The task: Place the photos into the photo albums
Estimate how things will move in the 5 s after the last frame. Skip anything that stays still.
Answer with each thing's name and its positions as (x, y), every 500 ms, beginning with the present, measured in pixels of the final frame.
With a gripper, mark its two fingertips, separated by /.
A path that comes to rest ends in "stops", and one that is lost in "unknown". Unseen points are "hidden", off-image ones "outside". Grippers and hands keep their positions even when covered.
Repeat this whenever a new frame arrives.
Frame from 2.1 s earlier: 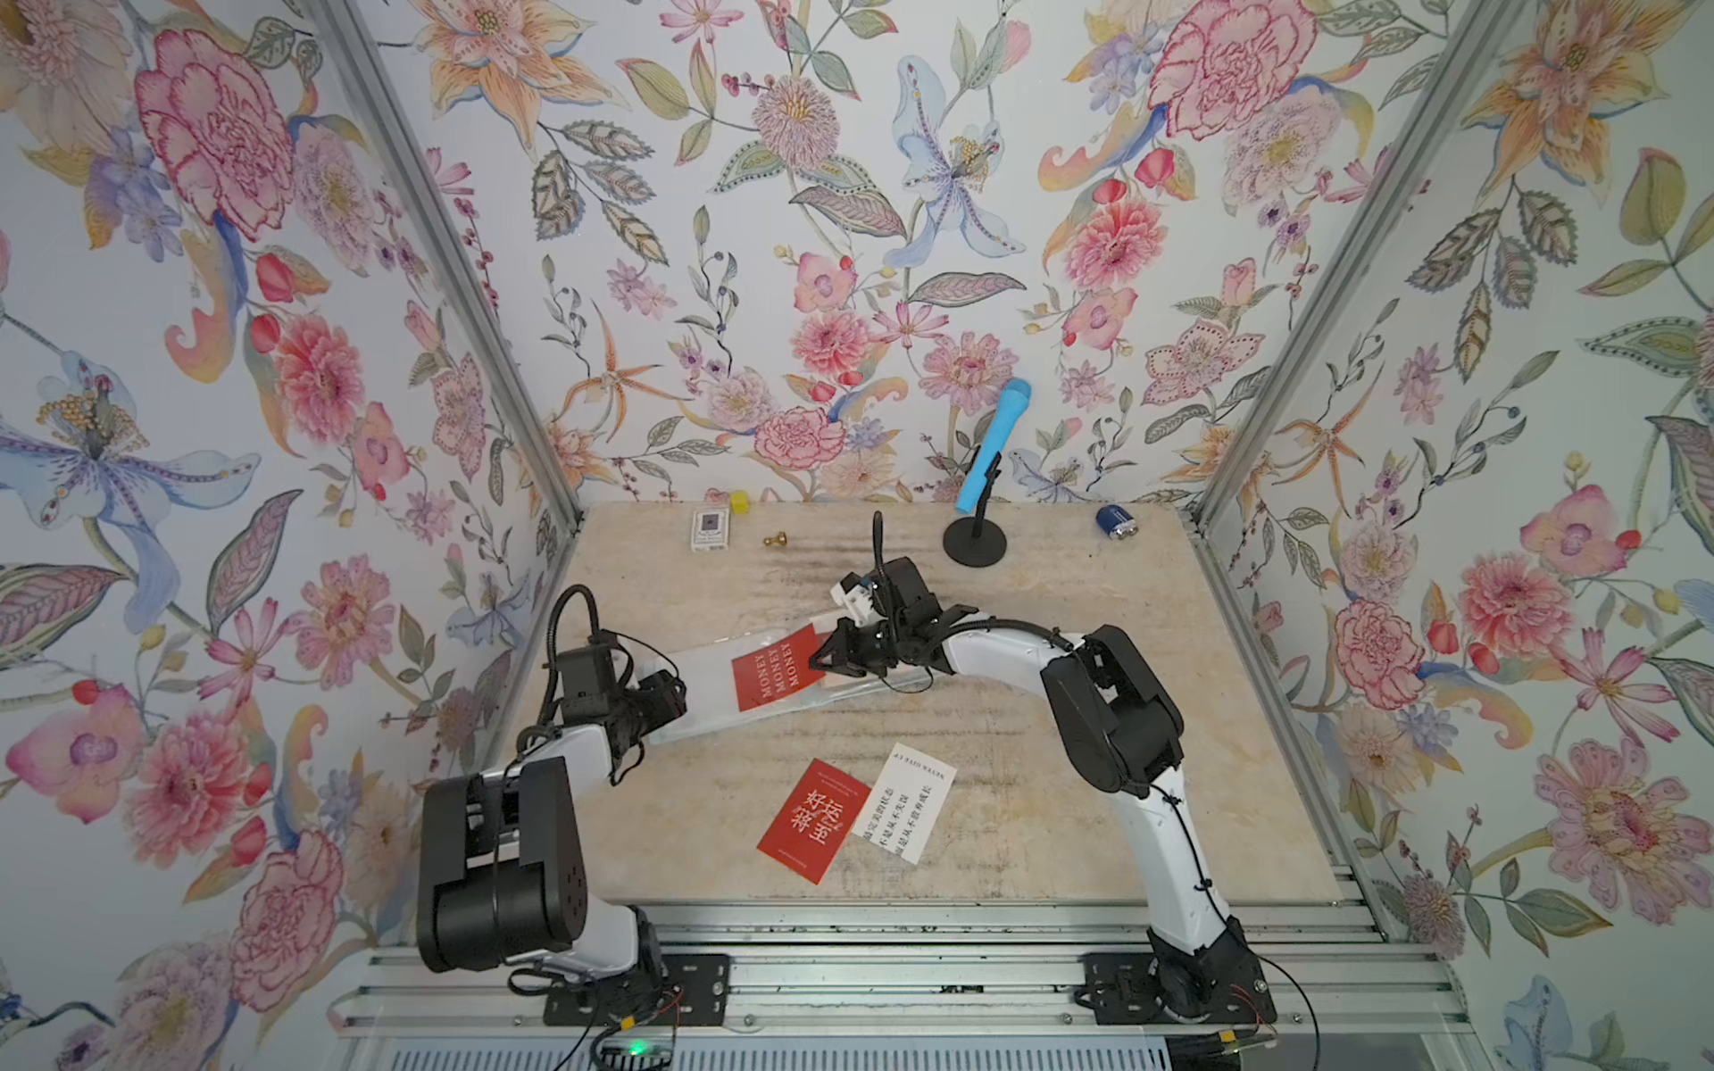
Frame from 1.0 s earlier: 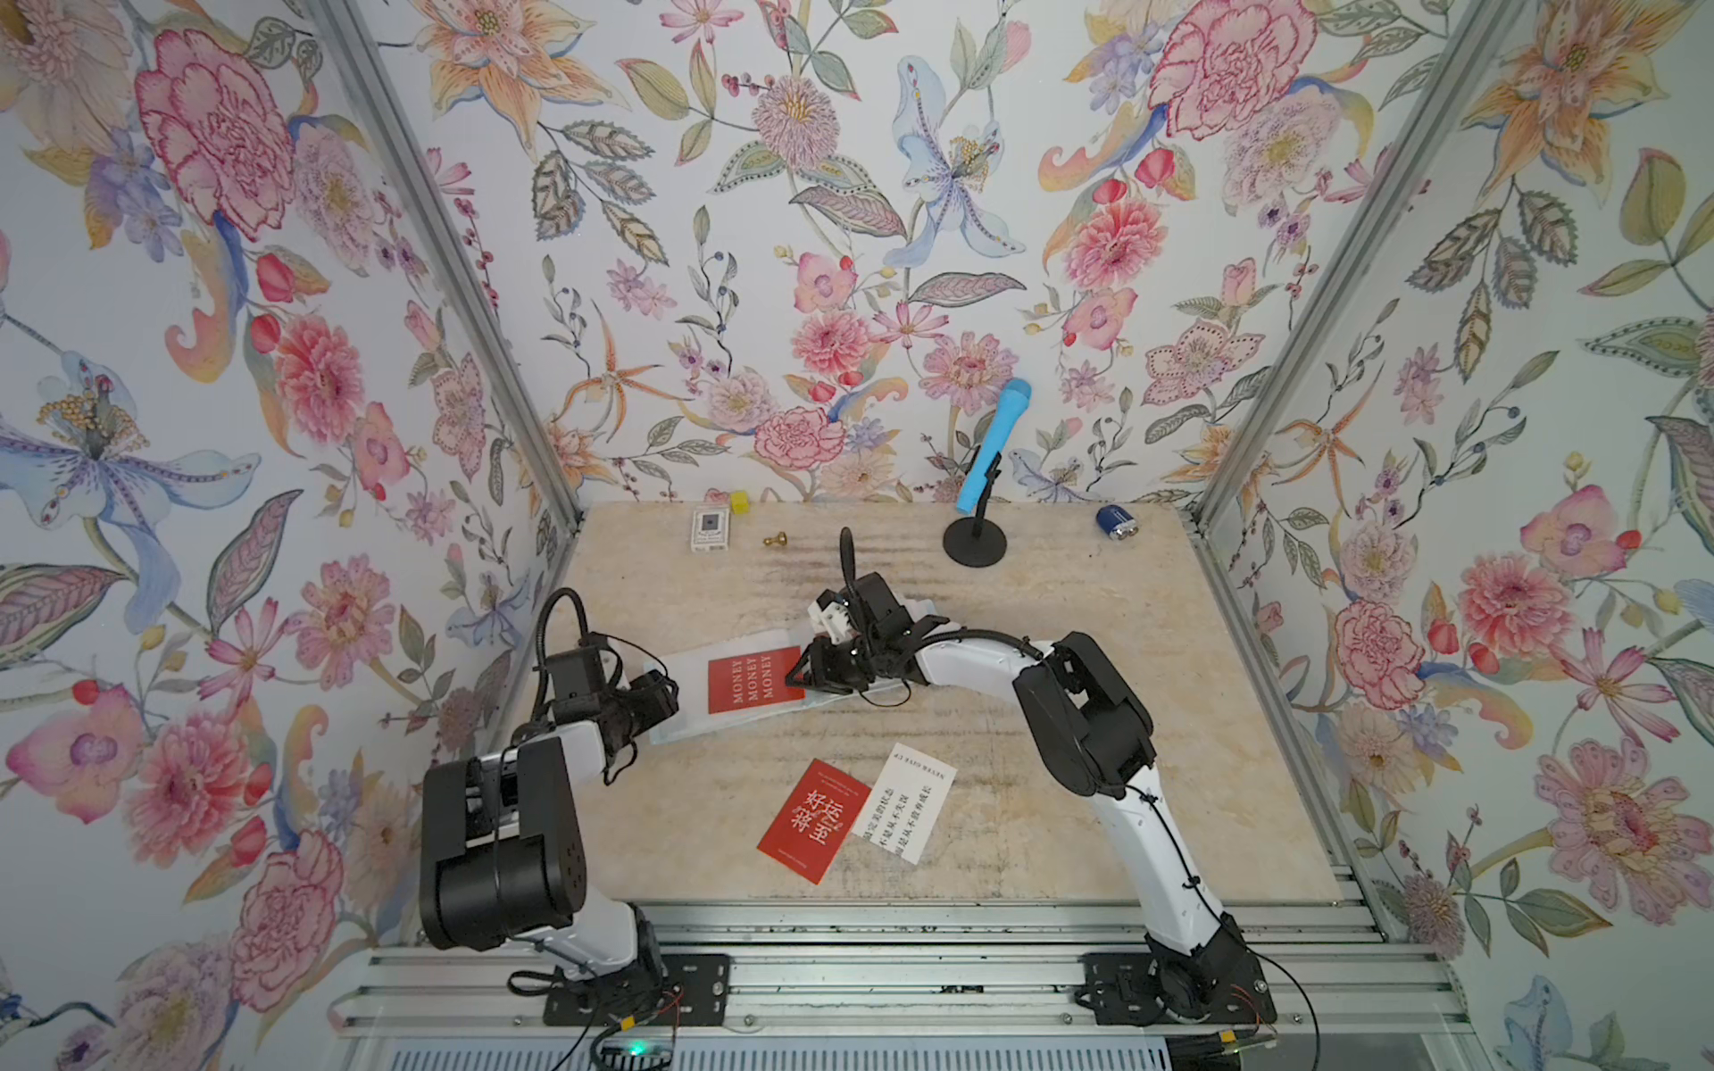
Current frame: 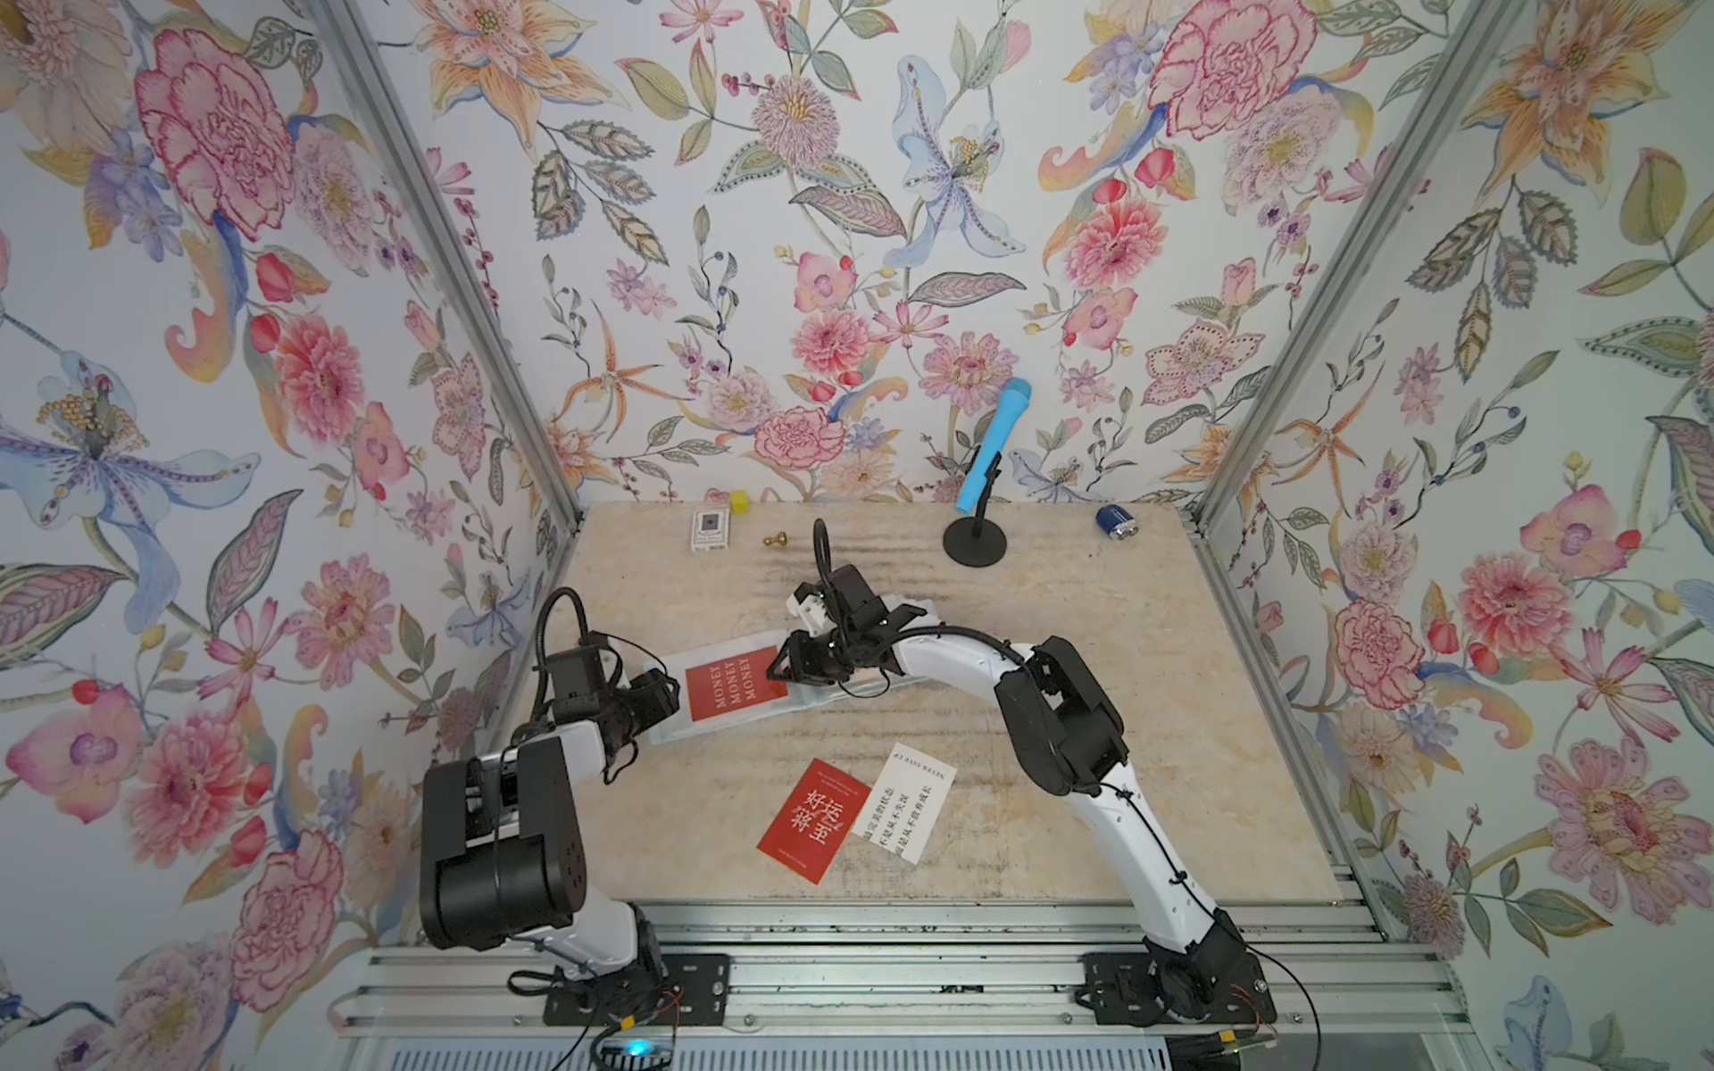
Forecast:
photo album with clear sleeves: (793, 669) (794, 669) (795, 669) (846, 674) (891, 678) (913, 680) stops
red card with small text: (737, 683) (734, 684) (731, 685) (781, 687) (828, 690) (852, 693) stops
robot's left gripper: (645, 703)/(676, 685) (647, 701)/(677, 683) (649, 702)/(679, 684) (678, 677)/(708, 662) (744, 672)/(772, 660) (763, 668)/(791, 656) (763, 660)/(793, 650) (777, 681)/(806, 670) stops
robot's right gripper: (766, 674)/(780, 676) (779, 665)/(795, 665) (781, 656)/(796, 654) (824, 657)/(839, 655) (889, 675)/(905, 675) (899, 672)/(915, 673) (891, 660)/(906, 662) (891, 662)/(905, 664) (891, 675)/(902, 675) (903, 674)/(903, 674) (906, 674)/(906, 674)

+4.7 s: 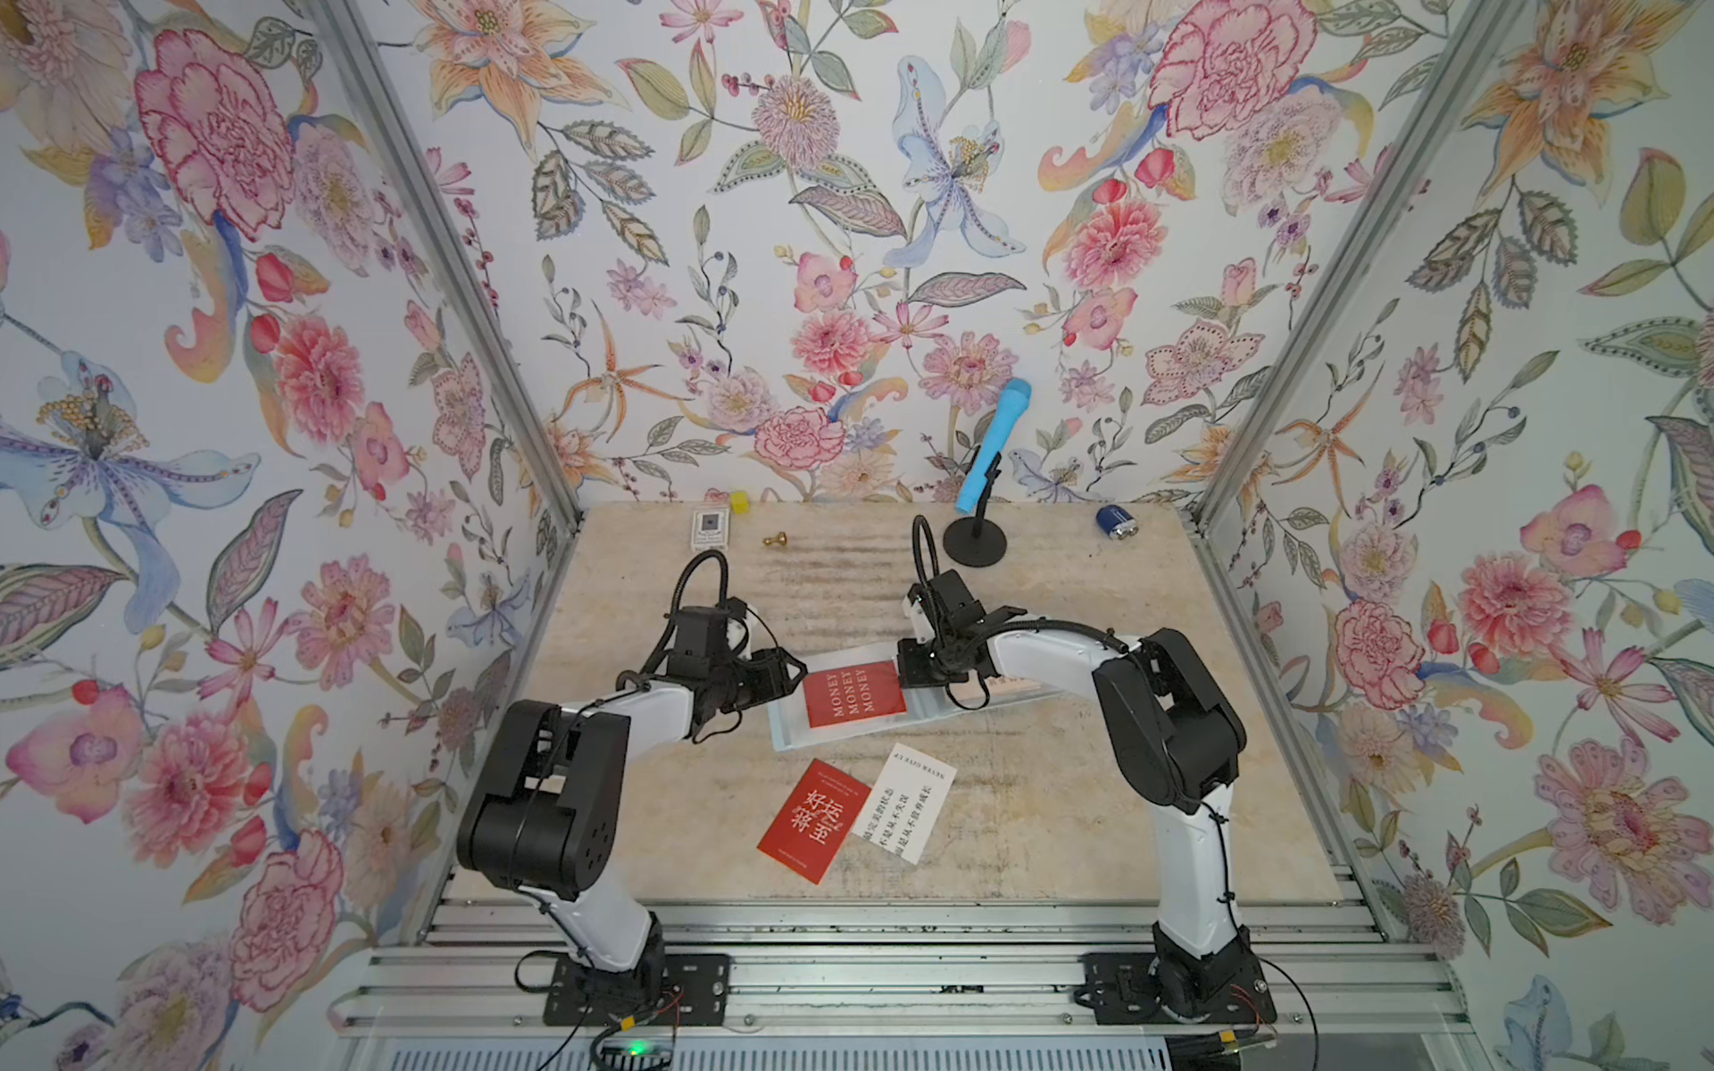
robot's left gripper: (777, 681)/(806, 670) (777, 684)/(806, 674) (777, 684)/(806, 673) (779, 654)/(809, 644) (782, 643)/(812, 635) (789, 644)/(817, 635) (792, 651)/(818, 642) (798, 653)/(817, 646) (807, 651)/(809, 650) (812, 630)/(813, 629) (853, 610)/(858, 607)
robot's right gripper: (903, 674)/(903, 674) (908, 672)/(908, 672) (907, 670)/(908, 670) (908, 669)/(908, 669) (908, 669)/(908, 669) (908, 669)/(908, 669) (908, 669)/(908, 669) (907, 669)/(907, 669) (907, 669)/(907, 669) (917, 671)/(932, 671) (950, 658)/(965, 661)

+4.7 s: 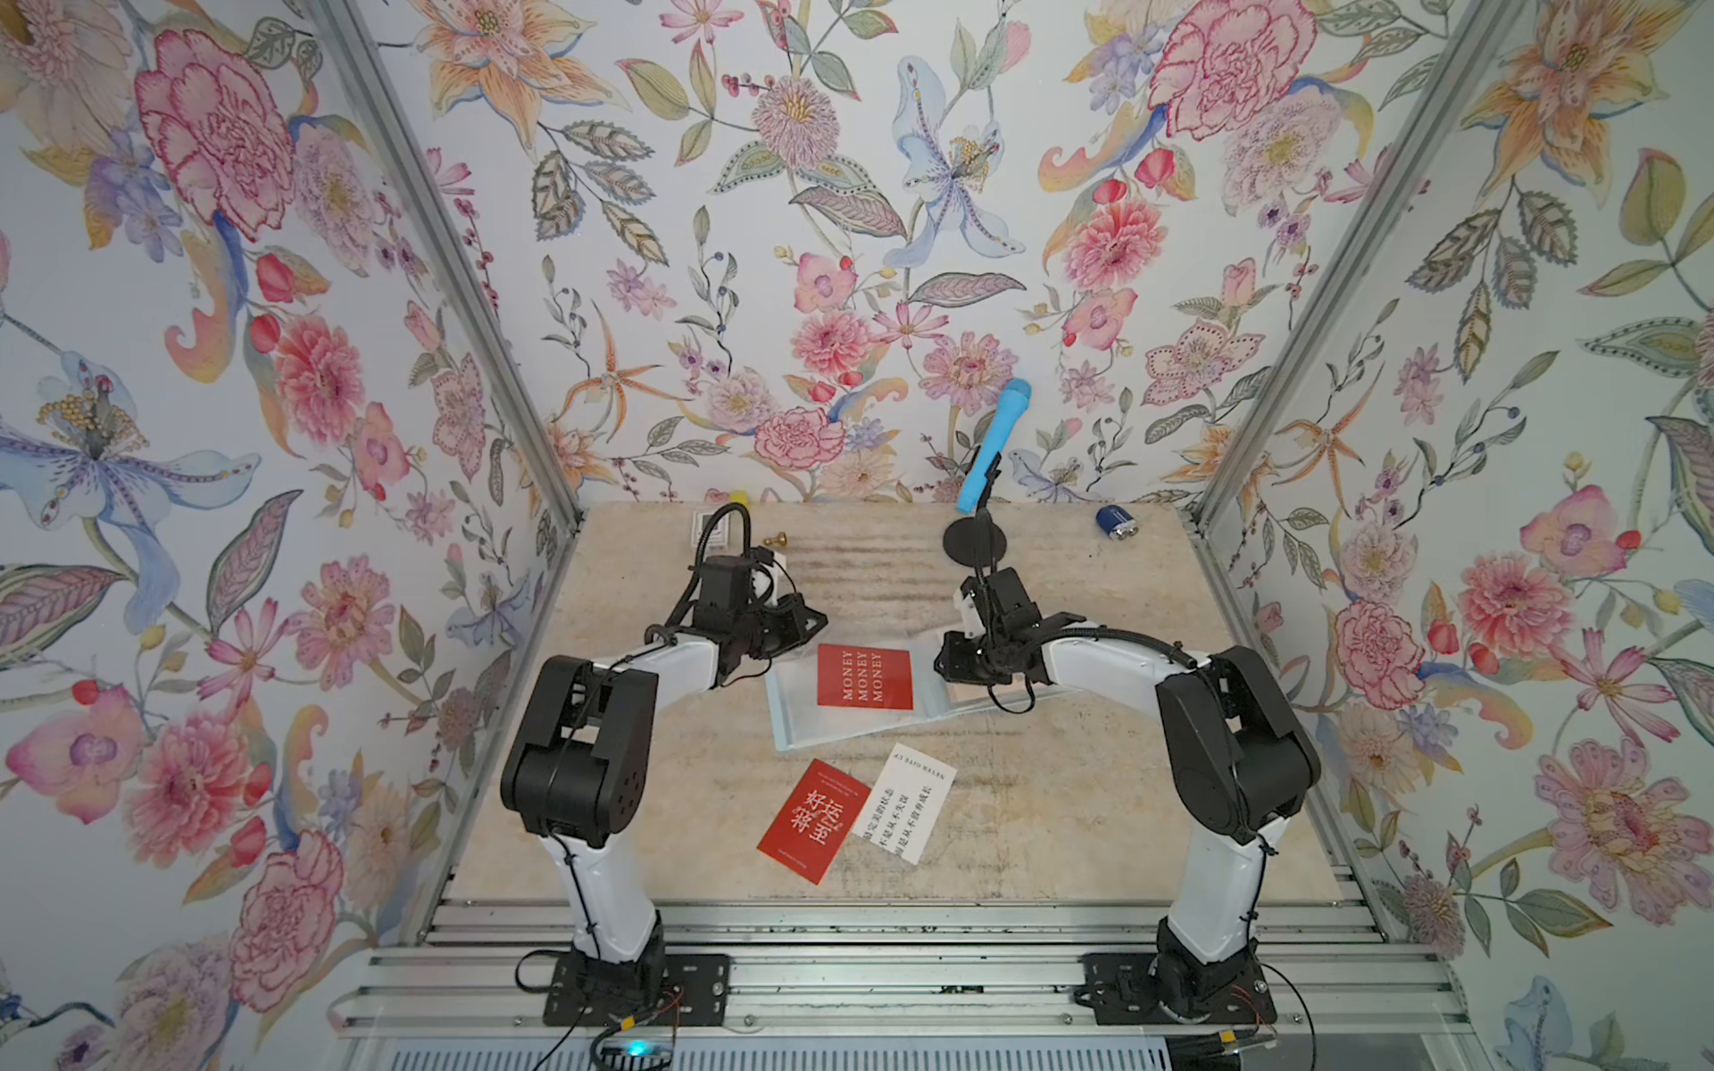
robot's left gripper: (827, 620)/(827, 620) (868, 597)/(878, 590) (889, 584)/(904, 577) (779, 678)/(803, 667) (780, 701)/(803, 690) stops
robot's right gripper: (935, 665)/(951, 667) (953, 661)/(968, 665) (952, 665)/(966, 668) (895, 670)/(912, 671) (899, 686)/(917, 687) (900, 686)/(917, 689) (897, 684)/(915, 686) (892, 688)/(911, 688) (887, 676)/(906, 676) (876, 683)/(891, 684) (897, 689)/(898, 689)

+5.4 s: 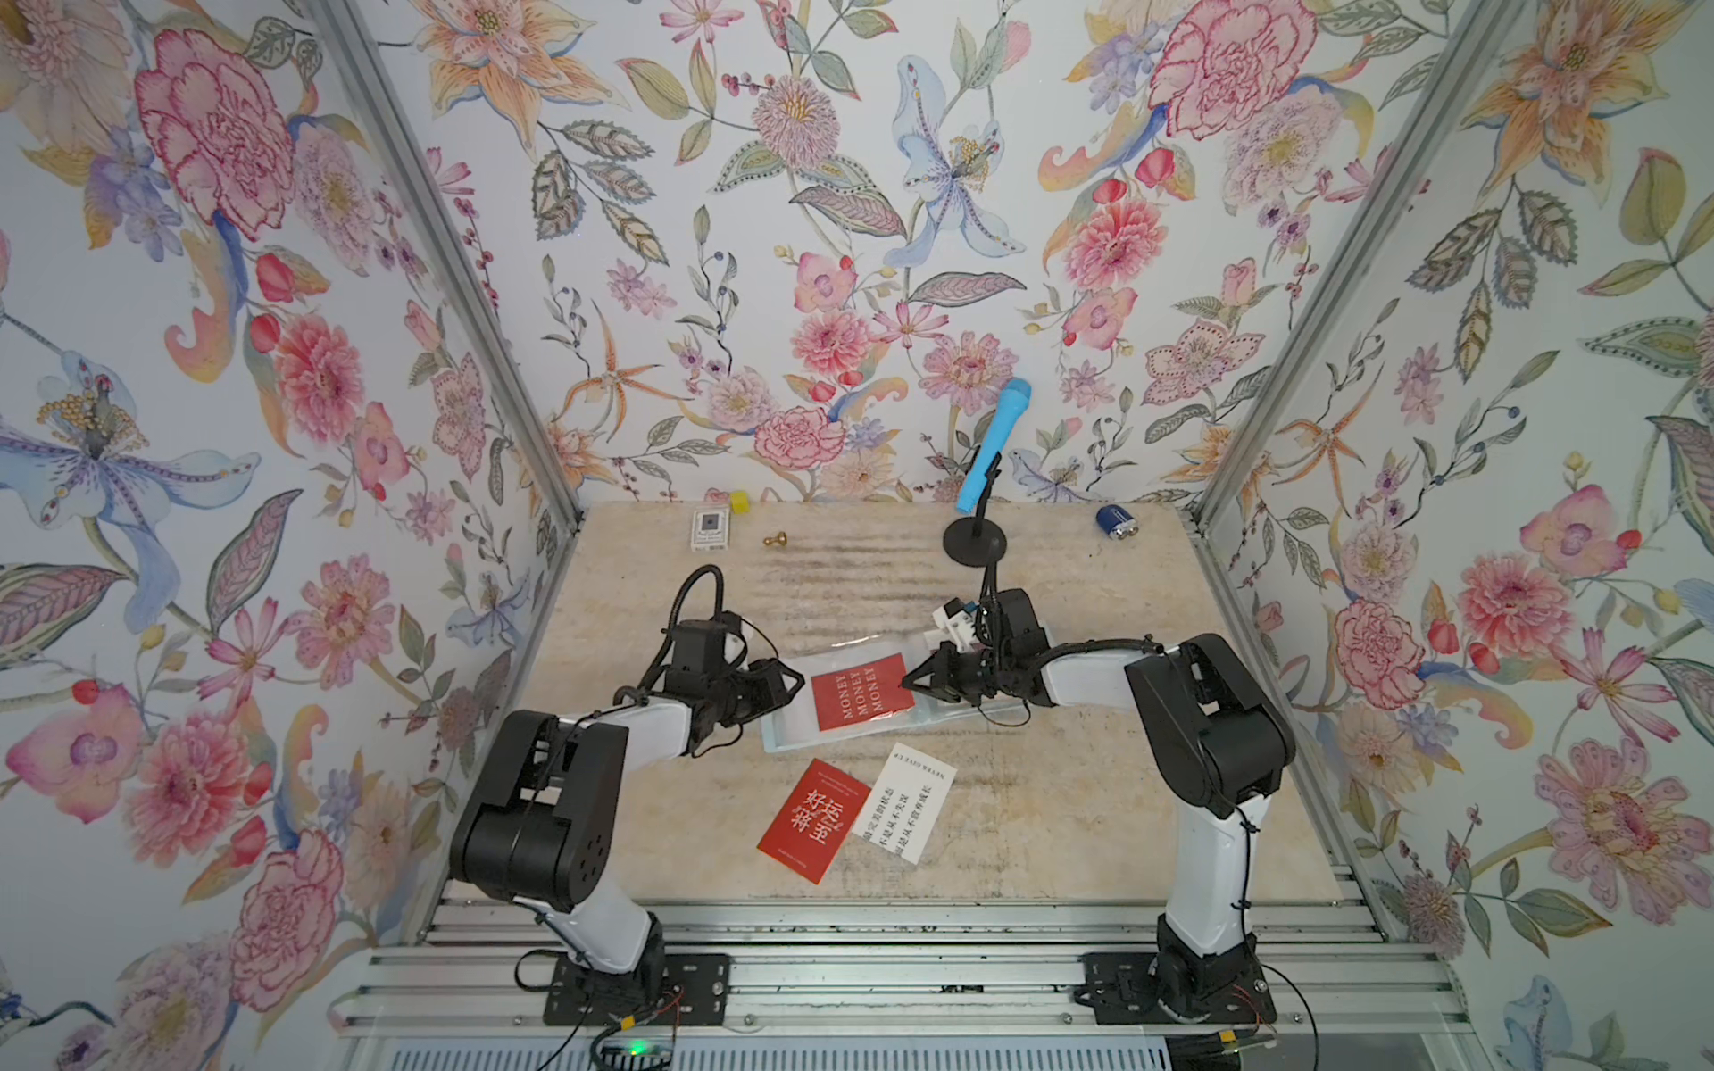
red card with small text: (862, 691) (862, 688) (861, 689) (860, 691) (859, 691) (857, 693) (857, 693) (865, 687) (878, 677) (895, 670) (921, 671)
robot's left gripper: (779, 691)/(802, 680) (765, 680)/(787, 667) (767, 670)/(786, 656) (785, 666)/(804, 653) (802, 664)/(818, 653) (807, 664)/(816, 656) (803, 670)/(804, 670) (801, 654)/(801, 653) (822, 629)/(823, 628) (863, 601)/(864, 600) (915, 598)/(918, 595)
robot's right gripper: (903, 682)/(903, 682) (903, 676)/(903, 676) (899, 674)/(899, 674) (899, 678)/(899, 678) (899, 678)/(899, 678) (899, 680)/(899, 680) (899, 679)/(899, 679) (910, 671)/(918, 678) (946, 652)/(957, 659) (915, 677)/(923, 681) (945, 670)/(952, 675)

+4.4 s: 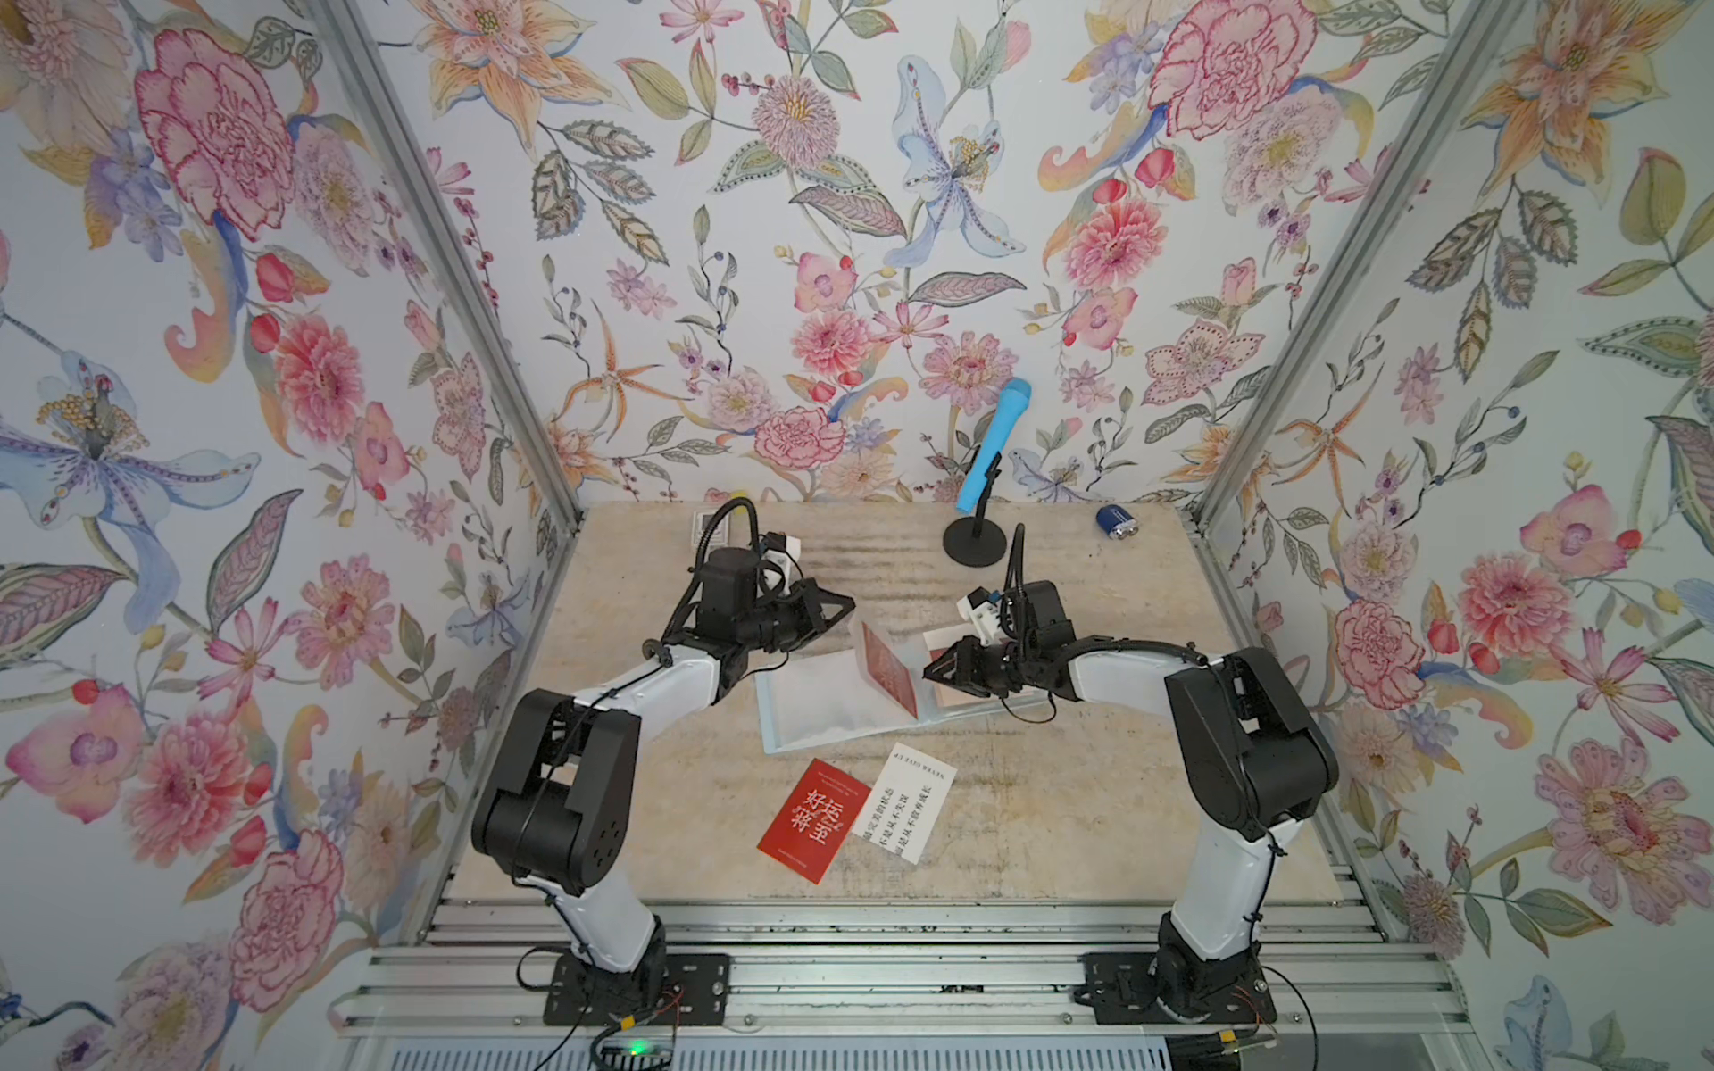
red card with small text: (889, 669) (916, 670) (943, 671) (964, 672) stops
robot's left gripper: (854, 604)/(855, 603) (904, 599)/(906, 597) (962, 600)/(968, 595) (981, 608)/(994, 602) (880, 680)/(902, 678) (875, 798)/(903, 796) (884, 854)/(917, 846) (887, 848)/(921, 840) (872, 809)/(903, 801) (870, 775)/(901, 771) (862, 783)/(879, 780)
robot's right gripper: (925, 673)/(933, 676) (931, 676)/(939, 680) (1001, 660)/(1008, 665) (1021, 660)/(1030, 666) (947, 727)/(961, 731) (916, 741)/(934, 742) (905, 741)/(924, 742) (907, 748)/(925, 747) (936, 751)/(955, 754) (957, 769)/(974, 777) (956, 767)/(974, 776)

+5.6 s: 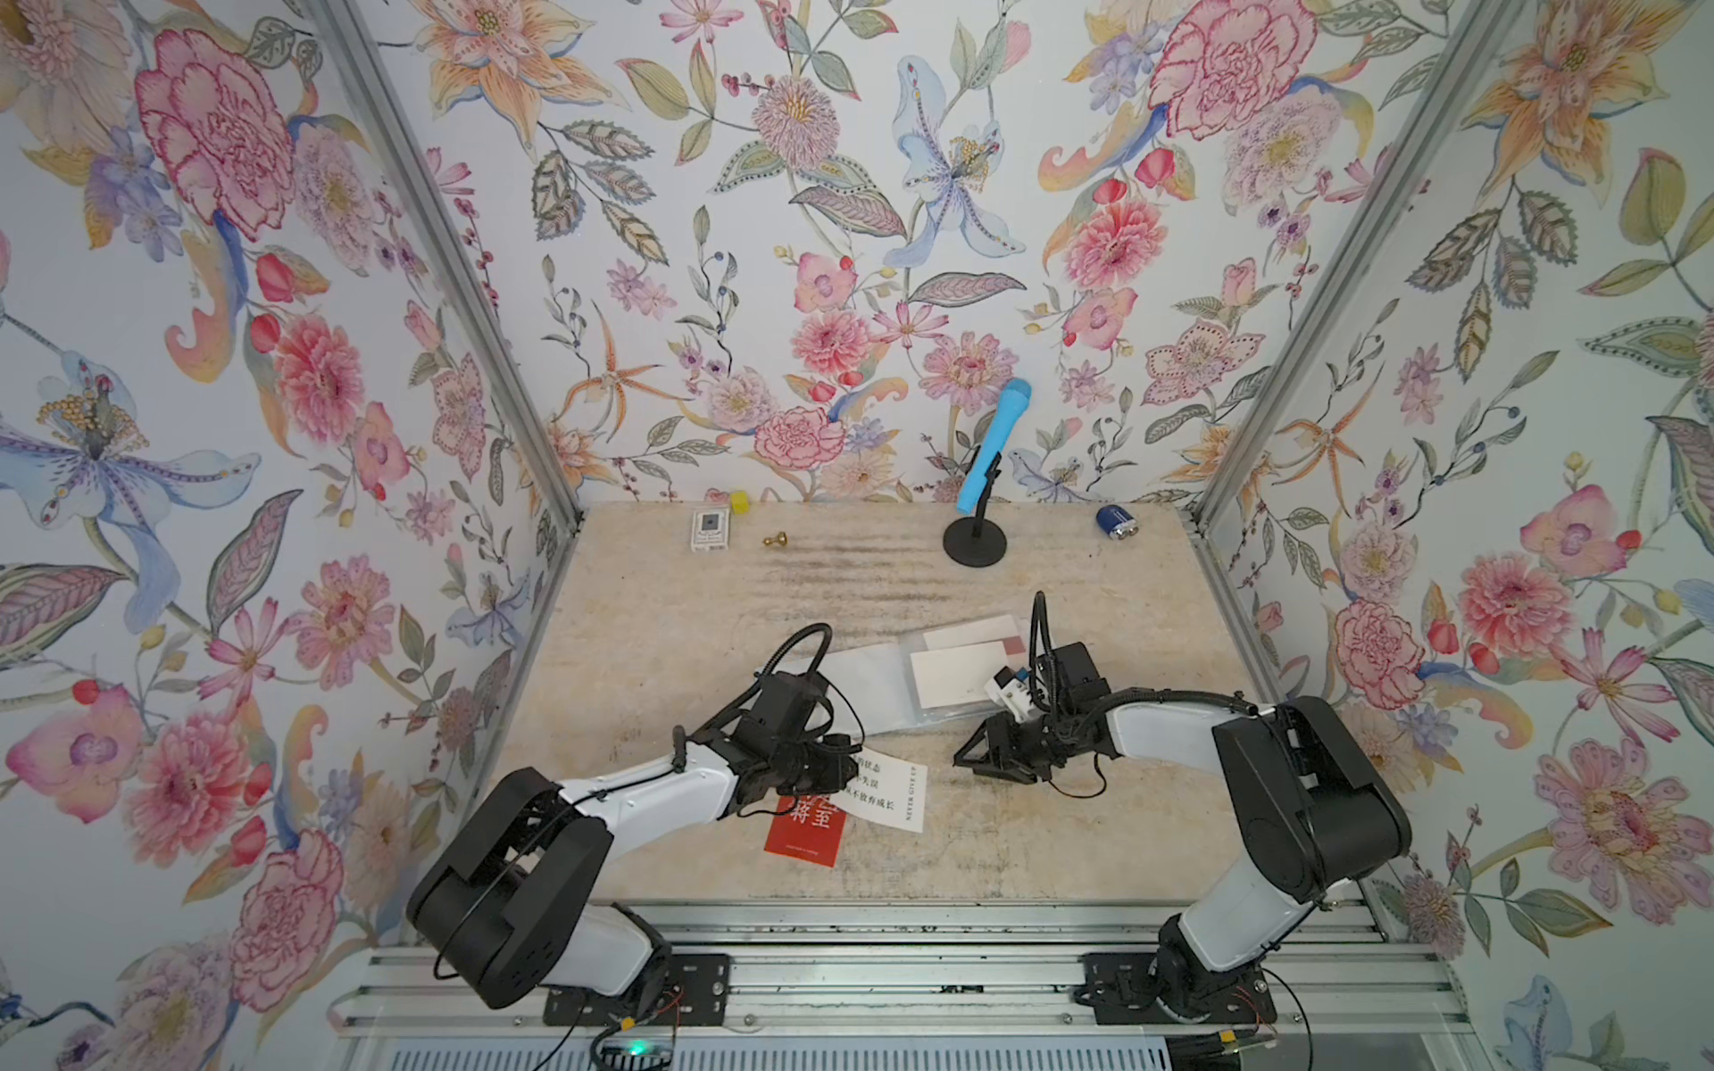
white card with black text: (876, 787) (828, 710) (828, 667) (839, 658) (852, 661) stops
robot's left gripper: (855, 769)/(855, 769) (827, 700)/(828, 700) (819, 659)/(819, 659) (831, 646)/(831, 646) (839, 651)/(840, 651) (841, 653)/(842, 653) (842, 656)/(843, 655) (848, 653)/(848, 653) (853, 659)/(853, 659) (836, 655)/(836, 655) (836, 660)/(836, 660)
robot's right gripper: (956, 761)/(973, 770) (961, 724)/(978, 733) (968, 699)/(985, 708) (972, 685)/(988, 695) (975, 683)/(991, 694) stops

